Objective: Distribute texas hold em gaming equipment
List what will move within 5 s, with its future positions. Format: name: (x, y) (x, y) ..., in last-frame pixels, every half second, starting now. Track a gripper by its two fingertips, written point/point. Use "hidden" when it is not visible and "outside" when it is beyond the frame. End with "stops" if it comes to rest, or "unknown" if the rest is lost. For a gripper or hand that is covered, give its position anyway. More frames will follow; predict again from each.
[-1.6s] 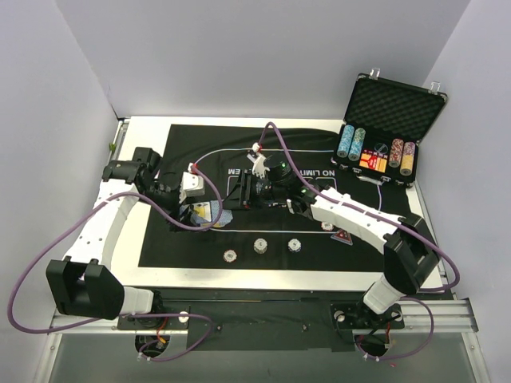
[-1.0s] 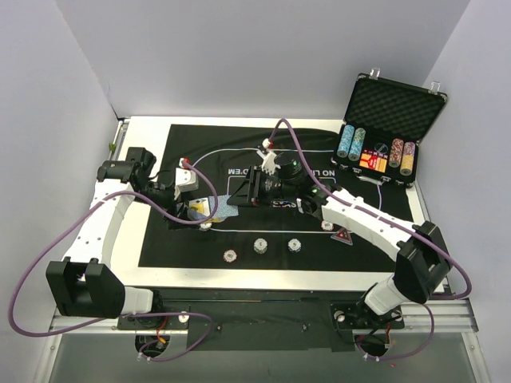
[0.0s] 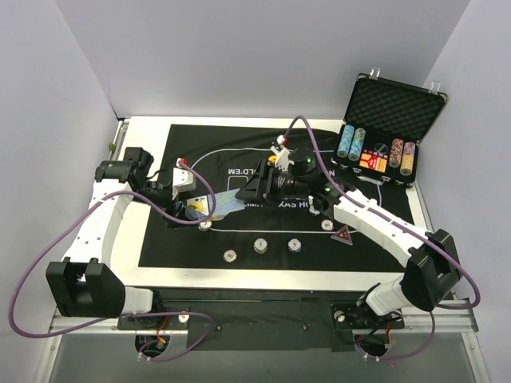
blue-backed playing card: (228, 201) (231, 197) (234, 193) (236, 177) (220, 165) (204, 182) (206, 188) stops
right gripper: (236, 195)/(237, 197) (237, 194)/(239, 196) (238, 193)/(240, 196) (240, 177)/(241, 179) (223, 164)/(225, 166) (208, 175)/(213, 180) (213, 172)/(225, 182) (228, 168)/(236, 175) (238, 167)/(234, 175) (226, 180)/(226, 188) (215, 193)/(219, 201)

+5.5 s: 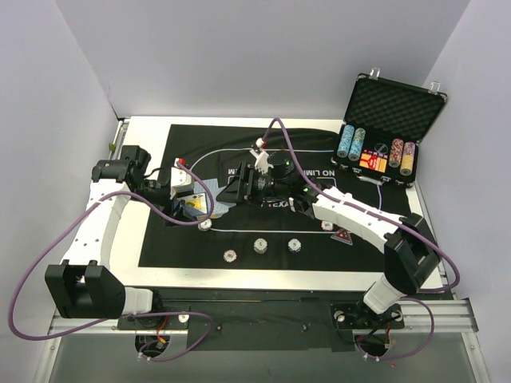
blue-backed playing card: (221, 199) (225, 198) (226, 197) (228, 194) (246, 175) (269, 156) (282, 152) (291, 158) (291, 160) hidden hidden
right gripper: (216, 197)/(218, 200) (223, 195)/(224, 197) (231, 193)/(232, 196) (235, 191)/(237, 193) (255, 169)/(257, 172) (277, 151)/(278, 153) (287, 148)/(289, 149) (298, 156)/(300, 159) (294, 150)/(304, 163) (255, 160)/(254, 171) (240, 175)/(238, 183)

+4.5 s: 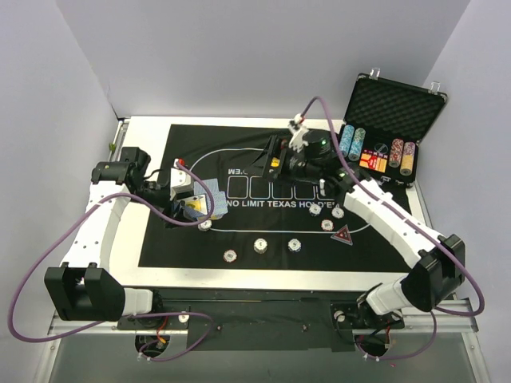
blue-backed playing card: (213, 204) (215, 205) (217, 205) (220, 205) (226, 202) (231, 199) (237, 194) (262, 190) (278, 210) (287, 215) (290, 219)
right gripper: (252, 164)/(248, 173) (239, 176)/(237, 184) (226, 189)/(227, 194) (217, 199)/(220, 202) (227, 196)/(229, 199) (234, 194)/(236, 196) (246, 188)/(247, 190) (272, 184)/(273, 186) (285, 203)/(287, 205) (296, 210)/(298, 212) (292, 211)/(302, 215)

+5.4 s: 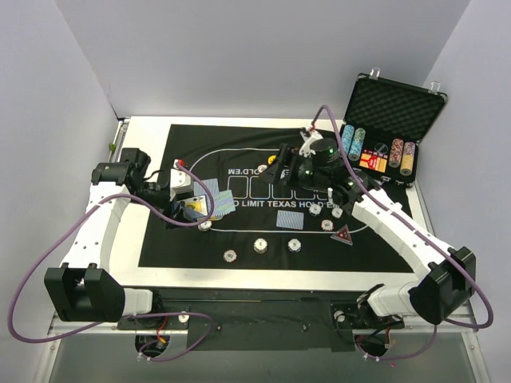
blue-backed playing card: (220, 203) (220, 203) (222, 202) (226, 200) (232, 194) (238, 187) (230, 165) (215, 163) (205, 183) (205, 187) (205, 187)
right gripper: (261, 173)/(268, 183) (217, 199)/(223, 203) (218, 199)/(222, 203) (225, 198)/(227, 200) (233, 191)/(235, 193) (242, 182)/(243, 185) (235, 160)/(236, 163) (220, 158)/(221, 161) (211, 174)/(216, 179) (218, 168)/(231, 179) (231, 157)/(248, 170)

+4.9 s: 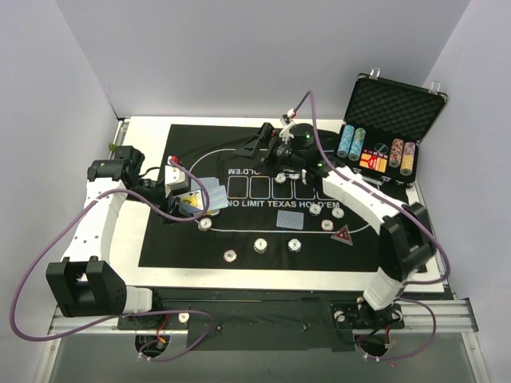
blue-backed playing card: (213, 198) (213, 198) (213, 198) (213, 198) (219, 196) (223, 193) (226, 190) (228, 187) (252, 156) (284, 141) (292, 154)
right gripper: (234, 152)/(252, 167) (212, 190)/(226, 195) (208, 197)/(215, 202) (210, 198)/(212, 200) (217, 195)/(219, 197) (224, 191)/(226, 194) (230, 188)/(232, 190) (231, 184)/(233, 186) (254, 153)/(256, 156) (285, 139)/(286, 141) (293, 146)/(296, 149)

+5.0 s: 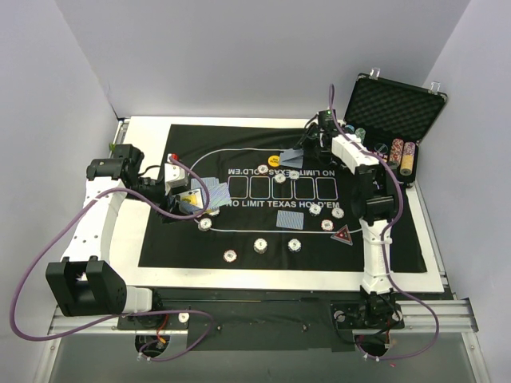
blue-backed playing card: (216, 195) (216, 195) (216, 195) (216, 195) (222, 200) (225, 198) (229, 197) (234, 191) (241, 187) (255, 170) (267, 168)
right gripper: (294, 147)/(296, 149) (289, 143)/(307, 148) (227, 167)/(240, 177) (210, 191)/(220, 197) (216, 199)/(218, 201) (227, 191)/(228, 193) (234, 187)/(236, 190) (240, 176)/(241, 179) (250, 172)/(252, 174) (267, 160)/(269, 162) (280, 158)/(283, 160)

